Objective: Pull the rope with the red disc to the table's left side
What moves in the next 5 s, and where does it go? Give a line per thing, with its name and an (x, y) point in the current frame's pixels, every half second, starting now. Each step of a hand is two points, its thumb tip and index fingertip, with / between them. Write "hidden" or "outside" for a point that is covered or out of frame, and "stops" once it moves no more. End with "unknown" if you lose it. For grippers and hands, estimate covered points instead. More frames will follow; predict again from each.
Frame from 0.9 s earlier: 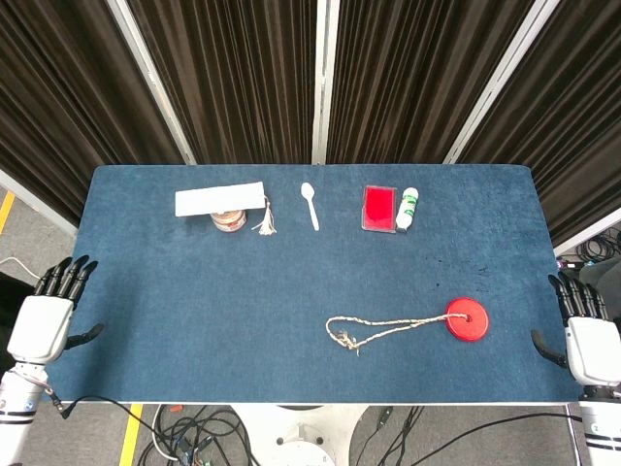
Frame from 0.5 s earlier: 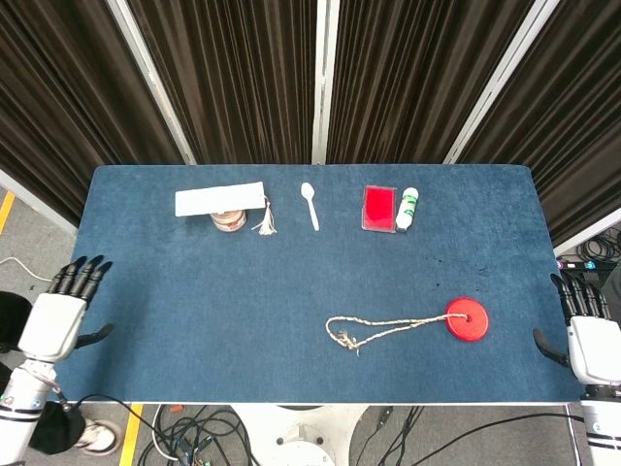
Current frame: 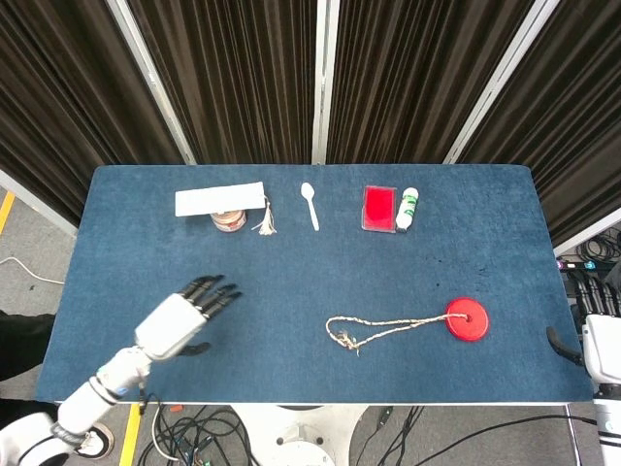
red disc: (467, 319) (467, 319) (467, 319) (467, 319) (464, 318) (401, 319) (384, 317) (269, 293) (187, 276) (175, 274) (175, 274)
knotted beige rope loop: (382, 329) (382, 329) (382, 329) (382, 324) (378, 317) (338, 328) (310, 306) (193, 275) (116, 256) (138, 278) (162, 294)
left robot hand: (210, 345)/(242, 293) (280, 373)/(328, 335) (306, 371)/(353, 337) (305, 353)/(344, 329) (289, 348)/(328, 322) (278, 340)/(311, 316) (242, 307)/(257, 290) (128, 275)/(138, 256) (57, 254)/(62, 236) (107, 278)/(118, 241) (122, 303)/(132, 242)
right robot hand: (548, 327)/(568, 273) (556, 330)/(579, 274) (563, 330)/(584, 275) (565, 329)/(586, 275) (562, 327)/(582, 274) (557, 327)/(578, 273) (554, 326)/(574, 272) (550, 327)/(570, 273) (547, 328)/(565, 274) stops

